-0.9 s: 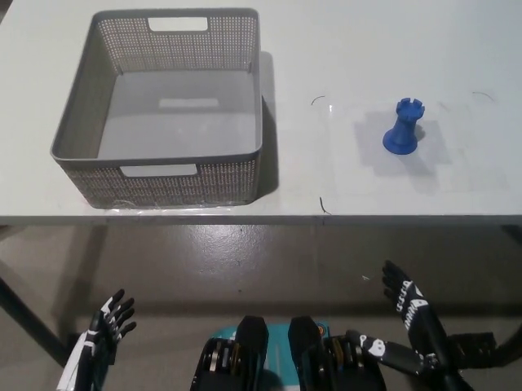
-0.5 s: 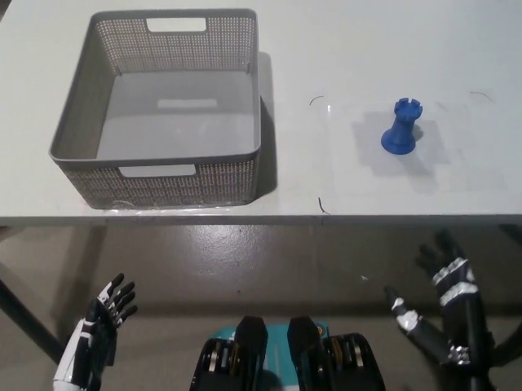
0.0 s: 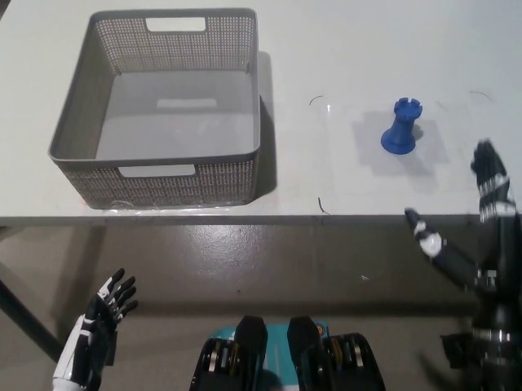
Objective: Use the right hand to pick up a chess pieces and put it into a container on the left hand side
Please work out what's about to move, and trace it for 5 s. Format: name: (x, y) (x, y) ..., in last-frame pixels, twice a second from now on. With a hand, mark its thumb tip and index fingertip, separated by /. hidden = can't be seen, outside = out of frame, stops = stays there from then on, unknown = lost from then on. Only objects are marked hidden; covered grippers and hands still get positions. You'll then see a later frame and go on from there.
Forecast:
blue chess rook: (403, 128) (403, 128) (403, 128) (403, 128) (403, 128) (403, 128) (403, 128) (403, 128) (403, 128) (418, 140) (418, 134)
left robot hand: (95, 296)/(123, 270) (92, 302)/(121, 275) (89, 305)/(119, 278) (88, 310)/(117, 282) (84, 313)/(114, 283) (81, 314)/(112, 283) (82, 314)/(113, 284) (83, 314)/(114, 284) (83, 314)/(114, 284) (73, 315)/(106, 283) (76, 315)/(108, 283)
right robot hand: (407, 210)/(486, 141) (398, 123)/(470, 54) (371, 90)/(431, 39) (375, 83)/(431, 40) (385, 79)/(440, 43) (392, 90)/(447, 57) (382, 107)/(434, 76) (370, 119)/(419, 89) (372, 129)/(417, 90) (400, 123)/(402, 108) (401, 116)/(404, 100)

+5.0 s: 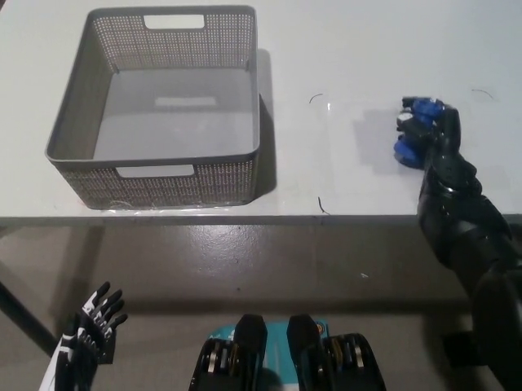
blue chess rook: (418, 134) (387, 22) (294, 11) (208, 42) (204, 75) (178, 140) (146, 168) (147, 165) (147, 164) (147, 168) (150, 176)
left robot hand: (76, 315)/(108, 283) (81, 319)/(112, 290) (98, 321)/(130, 297) (104, 320)/(135, 297) (110, 319)/(142, 295) (112, 315)/(144, 291) (113, 314)/(144, 289) (113, 314)/(145, 289) (113, 315)/(145, 291) (105, 313)/(137, 287) (96, 317)/(127, 290)
right robot hand: (401, 116)/(404, 100) (368, 3)/(376, 0) (268, 0)/(270, 0) (183, 32)/(179, 0) (179, 64)/(179, 25) (159, 100)/(183, 50) (150, 103)/(185, 55) (159, 29)/(203, 16) (236, 63)/(285, 2) (284, 208)/(335, 124) (312, 319)/(360, 245)

